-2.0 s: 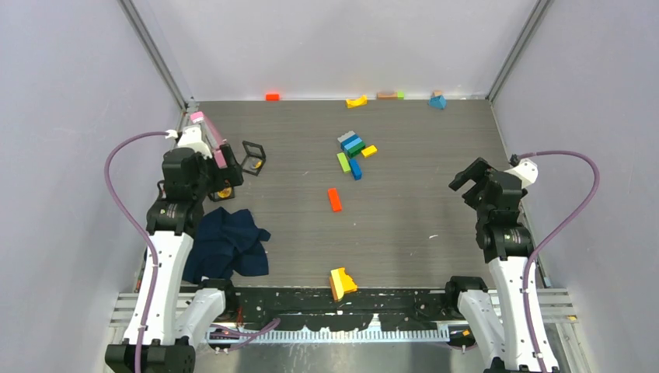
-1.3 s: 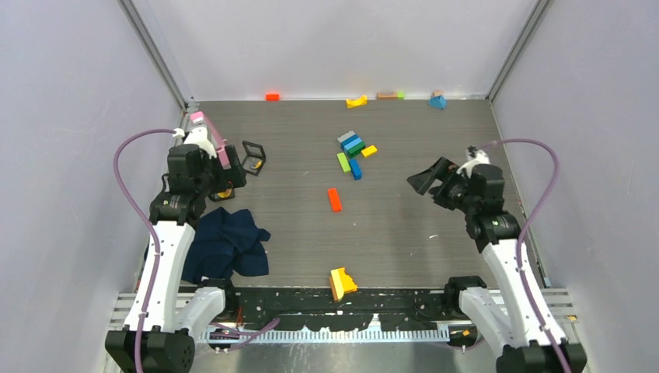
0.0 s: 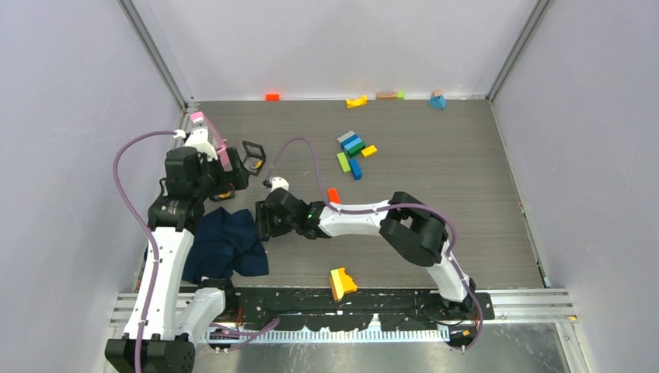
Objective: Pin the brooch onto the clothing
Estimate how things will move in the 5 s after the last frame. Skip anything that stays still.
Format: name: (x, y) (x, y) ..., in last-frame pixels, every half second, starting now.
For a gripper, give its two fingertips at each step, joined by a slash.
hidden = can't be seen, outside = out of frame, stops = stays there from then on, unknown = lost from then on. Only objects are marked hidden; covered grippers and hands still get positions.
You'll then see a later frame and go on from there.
navy blue T-shirt: (224, 245) (236, 244) (294, 234) (335, 222) (336, 222) (338, 222) (339, 222) (340, 222) (342, 219) (376, 189) (380, 195)
long orange brick: (335, 200) (335, 200) (335, 200) hidden hidden hidden hidden hidden hidden hidden (426, 193)
robot's left gripper: (216, 176)/(248, 171) (217, 177)/(249, 172) (223, 177)/(254, 173) (285, 202)/(311, 209) (296, 228)/(321, 233) (324, 245)/(343, 254) (327, 239)/(342, 249) (322, 242)/(334, 250) (327, 238)/(328, 239) (359, 129)/(360, 130) (335, 131)/(357, 142)
robot's right gripper: (254, 233)/(268, 229) (275, 235)/(275, 235) (367, 193)/(367, 193) (414, 189)/(414, 189) (420, 197)/(420, 197) (420, 198)/(420, 198) (422, 198)/(422, 198) (423, 199)/(423, 199) (426, 200)/(426, 200) (456, 154)/(456, 154) (390, 194)/(390, 194)

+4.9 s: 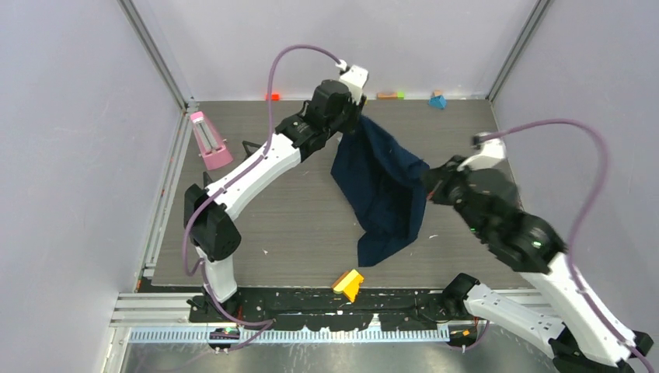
navy blue T-shirt: (383, 189) (372, 216) (367, 219) (364, 221) (364, 221) (364, 221) (364, 220) (364, 211) (361, 210) (358, 203) (349, 199)
robot's left gripper: (348, 112)/(359, 117) (284, 181)/(315, 188) (277, 226)/(306, 227) (295, 255)/(314, 255) (306, 269)/(322, 268) (311, 269)/(323, 267) (316, 270)/(322, 269) (314, 197)/(315, 197) (294, 188)/(295, 188) (289, 186)/(290, 187) (253, 128)/(255, 128)
robot's right gripper: (420, 172)/(420, 172) (316, 248)/(316, 248) (315, 237)/(341, 230) (366, 232)/(394, 231) (373, 233)/(402, 232) (374, 232)/(403, 233) (374, 232)/(403, 233) (380, 227)/(410, 230) (380, 247)/(405, 253) (383, 244)/(383, 244) (424, 99)/(441, 102)

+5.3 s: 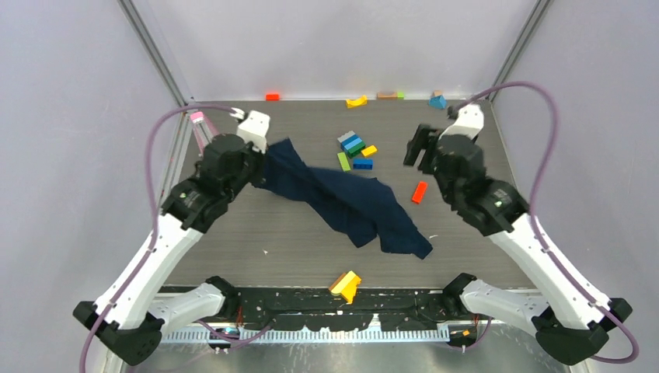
navy blue T-shirt: (344, 199) (346, 203) (349, 207) (350, 209) (350, 209) (350, 209) (351, 209) (353, 207) (357, 206) (361, 205) (360, 200)
robot's left gripper: (262, 155)/(263, 155) (270, 175)/(271, 176) (270, 175)/(271, 176) (271, 176)/(272, 176) (271, 176)/(272, 176) (271, 176)/(272, 176) (267, 173)/(268, 174) (269, 170)/(271, 171) (249, 92)/(250, 92) (174, 97)/(176, 98) (228, 79)/(230, 79)
robot's right gripper: (411, 144)/(440, 148) (404, 222)/(425, 229) (409, 229)/(426, 237) (409, 227)/(418, 232) (406, 230)/(415, 236) (409, 232)/(411, 233) (420, 211)/(421, 212) (425, 201)/(426, 201) (467, 83)/(468, 84) (603, 109)/(604, 109) (512, 103)/(513, 103)

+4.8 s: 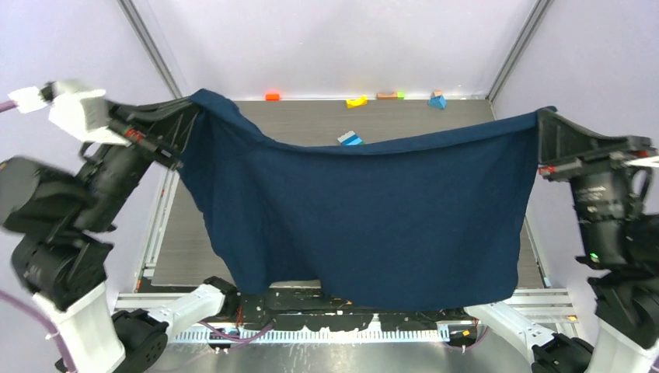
navy blue T-shirt: (362, 208) (355, 181) (372, 66) (370, 161) (360, 191) (360, 191) (360, 191) (360, 191) (359, 191) (357, 192) (352, 195)
robot's left gripper: (201, 93)/(203, 94) (285, 70)/(287, 71) (264, 17)/(266, 18) (280, 211)/(294, 228) (273, 225)/(294, 234) (292, 209)/(312, 208) (309, 189)/(326, 192) (315, 198)/(326, 201) (311, 203)/(312, 203) (272, 209)/(273, 209) (253, 221)/(253, 221)
robot's right gripper: (540, 106)/(541, 106) (458, 84)/(460, 84) (528, 42)/(530, 42) (461, 198)/(473, 208) (438, 206)/(460, 222) (415, 221)/(434, 234) (418, 219)/(437, 233) (420, 219)/(440, 234) (420, 217)/(442, 234) (431, 214)/(449, 235) (435, 212)/(451, 235)

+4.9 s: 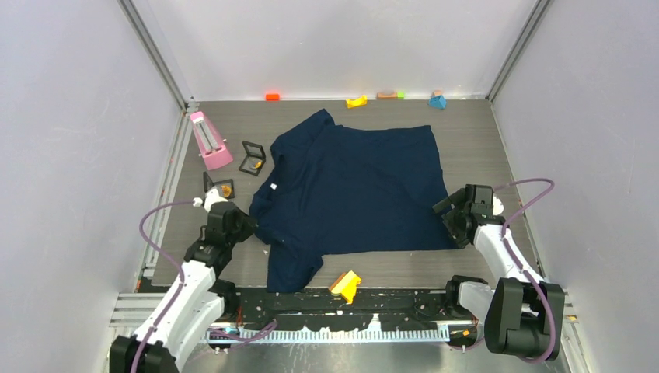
robot's left gripper: (253, 220)/(254, 219) (243, 226)/(253, 218) (264, 224)/(279, 217) (272, 216)/(290, 209) (268, 234)/(286, 225) (257, 208)/(282, 200) (225, 184)/(256, 179) (224, 186)/(246, 182) (223, 187)/(243, 184) (216, 189)/(238, 187) (218, 190)/(238, 187)
robot's right gripper: (435, 212)/(451, 235) (436, 213)/(451, 236) (426, 204)/(440, 224) (425, 211)/(439, 232) (429, 219)/(440, 244) (432, 218)/(445, 243) (421, 209)/(438, 227) (416, 208)/(431, 224) stops

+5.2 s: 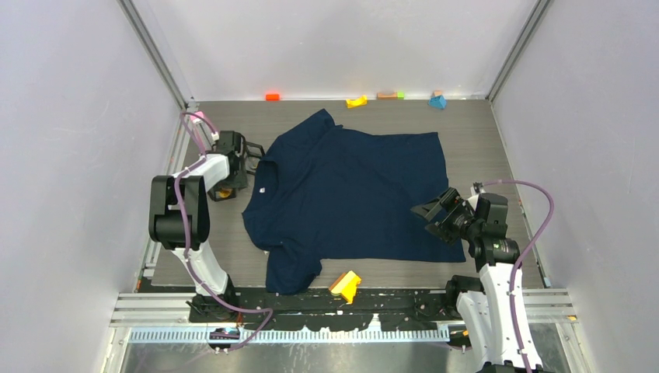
round gold brooch: (224, 191) (227, 191) (227, 191) (228, 191) (229, 190) (229, 190) (229, 189) (232, 187) hidden hidden (303, 184)
black hinged display box: (220, 189) (221, 189) (221, 189) (222, 189) (221, 189) (219, 190) (220, 189) (222, 189) (240, 192) (246, 193) (250, 193)
robot's left gripper: (221, 189)/(237, 187) (216, 183)/(234, 181) (217, 192)/(236, 190) (220, 190)/(238, 188) (224, 190)/(237, 188) (226, 185)/(230, 185) (228, 187)/(232, 187) (231, 182)/(234, 181) (243, 189)/(245, 189) (261, 182)/(263, 183) (299, 176)/(300, 176)
robot's right gripper: (413, 210)/(426, 226) (412, 211)/(426, 227) (412, 211)/(425, 228) (412, 213)/(425, 229) (411, 214)/(425, 230) (411, 214)/(425, 230) (411, 214)/(425, 230) (411, 215)/(425, 231) (411, 218)/(424, 234) (410, 220)/(424, 236) (398, 205)/(408, 217)

